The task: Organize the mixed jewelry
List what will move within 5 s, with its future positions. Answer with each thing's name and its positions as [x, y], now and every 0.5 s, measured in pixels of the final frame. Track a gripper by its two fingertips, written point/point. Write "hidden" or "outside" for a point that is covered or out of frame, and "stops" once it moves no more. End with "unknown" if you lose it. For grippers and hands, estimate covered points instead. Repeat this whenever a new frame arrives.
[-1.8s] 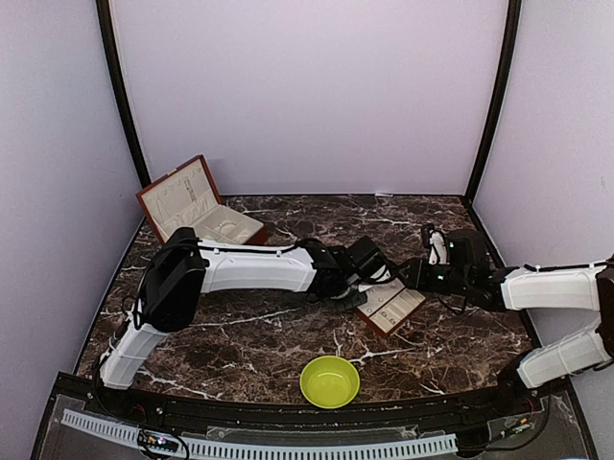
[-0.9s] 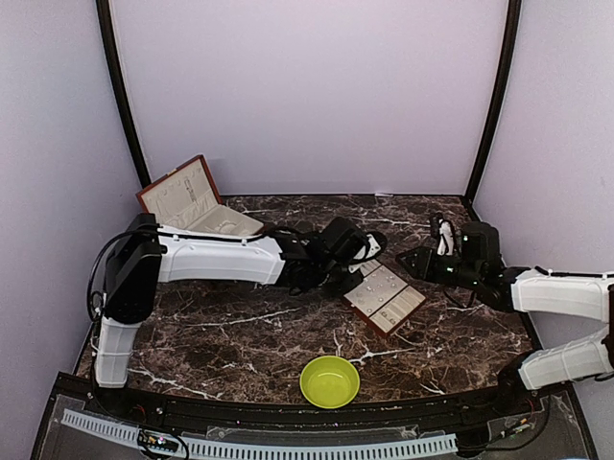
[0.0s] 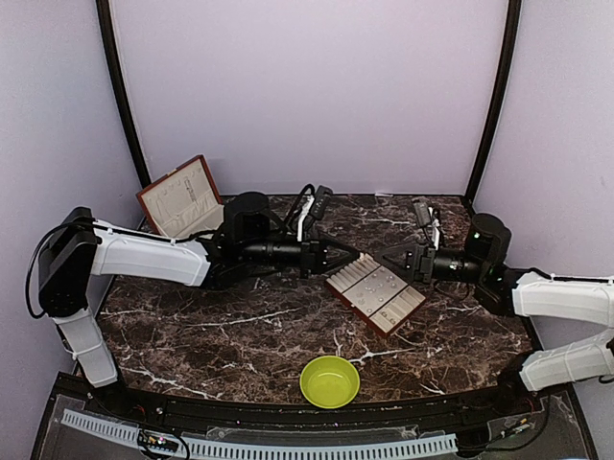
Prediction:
small gold ring: [361, 254] [362, 255] [360, 254] [360, 255] [359, 256] [360, 256] [370, 254] [394, 255] hidden hidden hidden
robot's left gripper: [357, 253]/[357, 254] [358, 254]/[358, 255] [357, 255]/[357, 256] [356, 255]/[357, 255] [357, 258]/[357, 258] [356, 258]/[356, 259] [347, 250]/[354, 259] [350, 238]/[363, 249] [361, 261]/[373, 269] [366, 260]/[373, 265] [367, 259]/[373, 263]
robot's right gripper: [374, 258]/[375, 255] [365, 264]/[364, 262] [362, 263]/[362, 262] [362, 262]/[361, 261] [360, 262]/[360, 260] [360, 260]/[360, 260] [374, 253]/[375, 253] [398, 252]/[399, 252] [385, 248]/[386, 248] [377, 249]/[378, 249] [374, 253]/[375, 253]

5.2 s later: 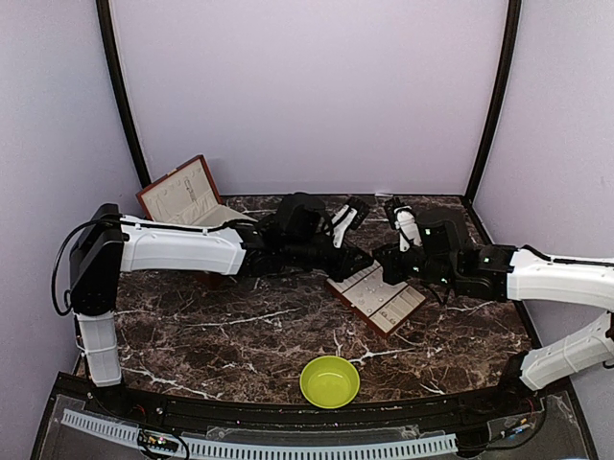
robot's left gripper: [368, 259]/[372, 262] [370, 261]/[370, 261] [363, 269]/[363, 269] [356, 271]/[356, 271] [359, 263]/[359, 263] [360, 264]/[360, 264] [360, 264]/[360, 264] [354, 261]/[357, 273] [300, 238]/[310, 249] [251, 231]/[265, 234] [248, 234]/[262, 238]
robot's right gripper: [374, 253]/[375, 252] [373, 253]/[374, 252] [377, 242]/[392, 238] [374, 248]/[380, 242] [369, 258]/[368, 253] [362, 256]/[362, 253] [360, 256]/[360, 254] [367, 247]/[367, 246] [367, 262]/[369, 261] [353, 281]/[357, 281] [349, 286]/[354, 285]

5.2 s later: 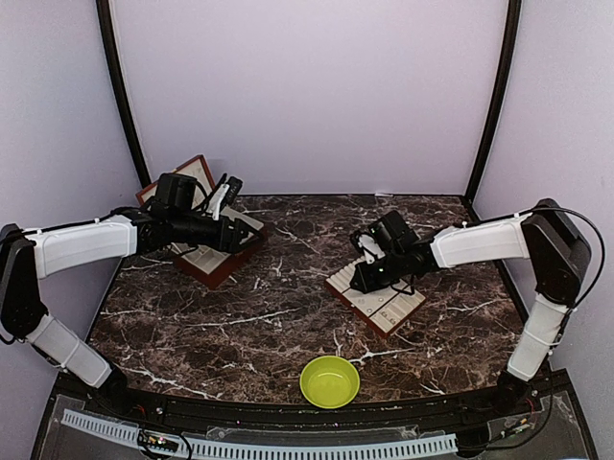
robot's left gripper: [248, 234]/[262, 238] [248, 235]/[262, 239] [248, 235]/[262, 239] [248, 235]/[262, 239] [248, 235]/[262, 239] [248, 236]/[262, 239] [248, 236]/[262, 240] [248, 236]/[262, 240] [247, 236]/[262, 240] [238, 222]/[255, 227] [232, 219]/[251, 225]
robot's right gripper: [352, 285]/[356, 284] [351, 286]/[355, 285] [353, 286]/[357, 285] [353, 287]/[358, 286] [353, 287]/[357, 286] [352, 287]/[357, 286] [350, 288]/[355, 287] [347, 289]/[355, 286] [343, 281]/[354, 276] [361, 260]/[377, 258] [418, 281]/[429, 285]

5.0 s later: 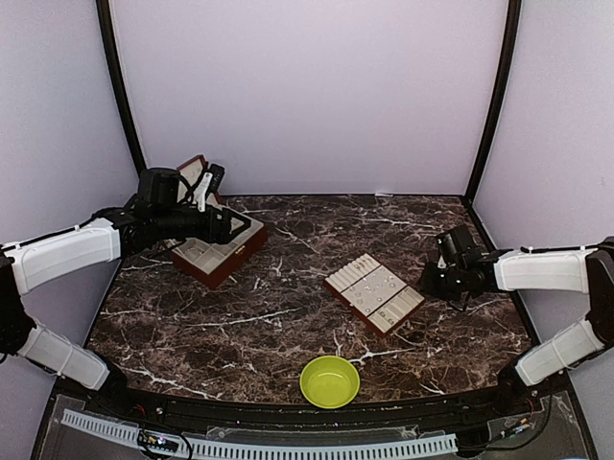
red-brown jewelry box with lid: [201, 221] [201, 221] [201, 221] [201, 221] [201, 221] [201, 223] [205, 231] [213, 245] [247, 254] [261, 258] [276, 262]
robot's left gripper: [230, 218]/[249, 223] [224, 215]/[245, 219] [185, 244]/[208, 235] [176, 274]/[196, 257] [181, 276]/[199, 261] [187, 269]/[196, 262] [177, 274]/[181, 272] [174, 284]/[176, 283] [203, 289]/[206, 289] [226, 291]/[229, 291] [224, 288]/[241, 288]
robot's right gripper: [419, 283]/[430, 287] [416, 290]/[428, 294] [414, 275]/[429, 278] [412, 263]/[427, 266] [411, 263]/[426, 266] [409, 265]/[424, 267] [409, 251]/[424, 254] [401, 250]/[416, 252] [403, 252]/[418, 254] [406, 254]/[421, 257] [410, 257]/[427, 260]

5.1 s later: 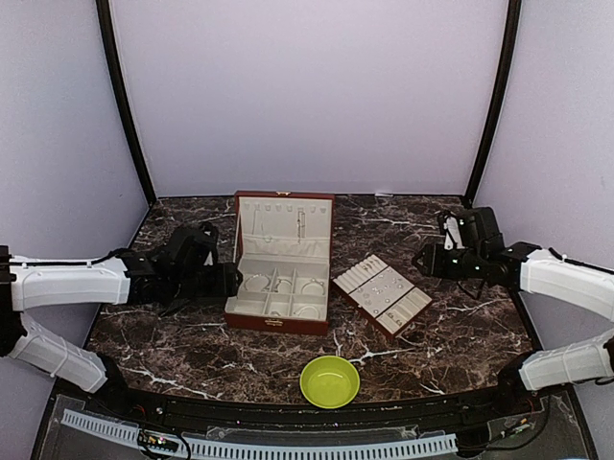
robot's left gripper: [215, 278]/[241, 277] [216, 223]/[248, 228] [216, 213]/[241, 216] [215, 216]/[239, 220] [215, 216]/[239, 220] [214, 211]/[237, 216] [210, 208]/[234, 213] [210, 208]/[234, 213] [209, 217]/[232, 221] stops
robot's right gripper: [414, 260]/[431, 263] [422, 291]/[438, 295] [425, 320]/[436, 324] [422, 323]/[433, 327] [411, 327]/[421, 331] [406, 340]/[417, 343] [405, 361]/[416, 366] [408, 332]/[419, 336] [421, 324]/[430, 325] [414, 319]/[422, 320] [415, 323]/[422, 323]

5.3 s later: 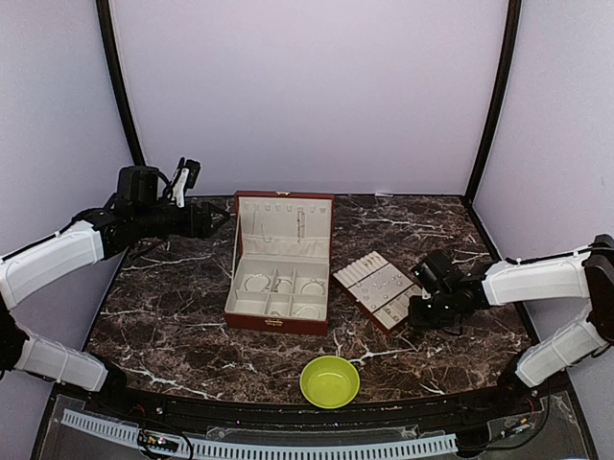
robot's right gripper: [411, 320]/[418, 320] [406, 320]/[416, 320] [413, 318]/[418, 318] [435, 331]/[441, 331] [422, 331]/[430, 331] [420, 331]/[426, 331] [404, 347]/[409, 347] [399, 334]/[407, 333] [406, 341]/[412, 340] stops

